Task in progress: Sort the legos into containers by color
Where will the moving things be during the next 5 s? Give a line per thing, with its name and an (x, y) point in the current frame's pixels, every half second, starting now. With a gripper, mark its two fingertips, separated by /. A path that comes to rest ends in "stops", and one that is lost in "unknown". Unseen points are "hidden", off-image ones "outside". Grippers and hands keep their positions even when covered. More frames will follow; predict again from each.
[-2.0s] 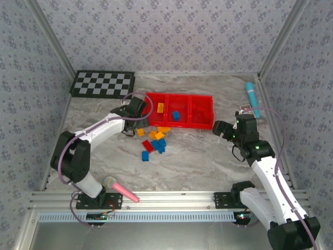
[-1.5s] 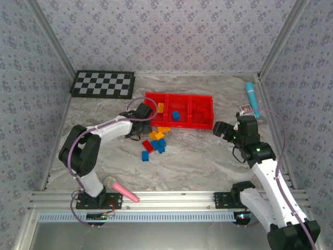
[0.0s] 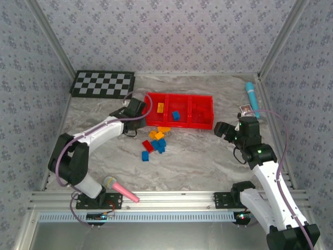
blue lego brick: (162, 143) (162, 143) (162, 143) (162, 143) (162, 143) (162, 143) (164, 143) (165, 144) (168, 144) stops
robot's left gripper: (135, 123)/(141, 121) (149, 102)/(155, 102) (150, 105)/(158, 106) (142, 109)/(159, 110) (149, 128)/(165, 129) (157, 136)/(171, 134) (157, 140)/(169, 138) (161, 141)/(169, 139) (166, 140)/(173, 140) (168, 139)/(175, 139) (169, 139)/(174, 139)
robot's right gripper: (219, 126)/(236, 132) (221, 128)/(237, 135) (223, 130)/(242, 138) (223, 129)/(241, 136) (220, 128)/(237, 136) stops

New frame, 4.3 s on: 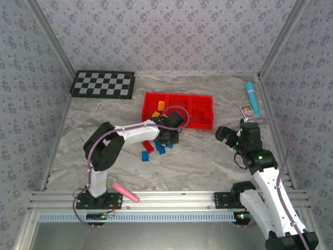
blue lego brick: (170, 144) (170, 144) (169, 140) (172, 115) (177, 106) stops
robot's left gripper: (168, 139)/(174, 139) (169, 139)/(174, 139) (167, 138)/(172, 138) (168, 110)/(173, 110) (175, 101)/(180, 101) (173, 98)/(188, 98) (161, 112)/(179, 113) (151, 142)/(170, 140) (157, 150)/(171, 144) (159, 151)/(170, 146) (161, 150)/(167, 147)

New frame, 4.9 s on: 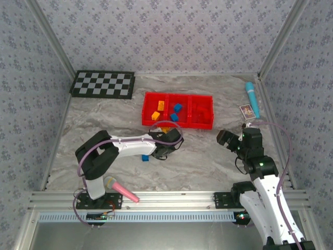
robot's left gripper: (161, 150)/(168, 147) (162, 148)/(167, 146) (171, 121)/(177, 121) (172, 109)/(178, 109) (177, 110)/(184, 110) (168, 109)/(184, 110) (160, 130)/(178, 130) (156, 140)/(171, 136) (153, 139)/(168, 134) (153, 140)/(168, 135) (159, 138)/(173, 134)

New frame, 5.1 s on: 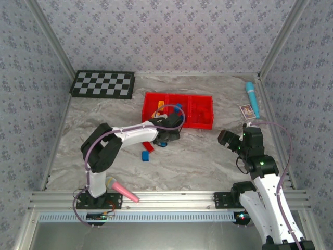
blue lego brick: (163, 143) (164, 144) (164, 144) (162, 145) (167, 127) (171, 114) (171, 111) (172, 108) (172, 108) hidden hidden
robot's left gripper: (159, 138)/(174, 134) (155, 142)/(169, 139) (157, 143)/(168, 141) (158, 142)/(163, 142) (163, 125)/(168, 125) (169, 106)/(174, 106) (167, 100)/(178, 100) (163, 102)/(180, 102) (157, 120)/(175, 122) (161, 127)/(176, 132) (161, 130)/(173, 133)

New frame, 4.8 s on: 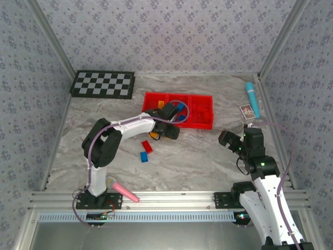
yellow square lego brick: (167, 133) (167, 134) (168, 134) (168, 134) hidden hidden (152, 108) hidden (151, 108) stops
robot's left gripper: (161, 130)/(174, 134) (163, 130)/(172, 133) (165, 131)/(171, 133) (163, 130)/(169, 132) (154, 116)/(161, 117) (150, 98)/(156, 98) (144, 98)/(159, 99) (136, 108)/(154, 108) (135, 142)/(153, 141) (135, 158)/(150, 156) (140, 159)/(148, 157)
robot's right gripper: (224, 135)/(241, 144) (223, 135)/(240, 144) (223, 135)/(240, 144) (223, 135)/(240, 144) (223, 135)/(240, 144) (224, 136)/(241, 144) (224, 138)/(241, 146) (223, 136)/(240, 145) (218, 134)/(235, 142) (210, 136)/(227, 143) (210, 136)/(227, 142)

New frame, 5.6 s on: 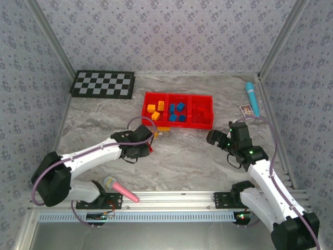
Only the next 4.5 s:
red rectangular lego brick: (147, 147) (147, 147) (147, 147) (147, 147) (147, 147) (147, 147) (147, 147) (147, 147) (147, 148) (152, 136)
robot's left gripper: (139, 152)/(144, 150) (163, 112)/(168, 111) (174, 107)/(182, 107) (167, 107)/(184, 108) (150, 119)/(168, 119) (139, 138)/(155, 134) (139, 144)/(151, 141) (143, 147)/(152, 145) (144, 147)/(149, 146) (153, 128)/(158, 128)
robot's right gripper: (210, 136)/(227, 142) (212, 136)/(229, 142) (216, 139)/(233, 145) (216, 138)/(234, 145) (215, 136)/(233, 143) stops

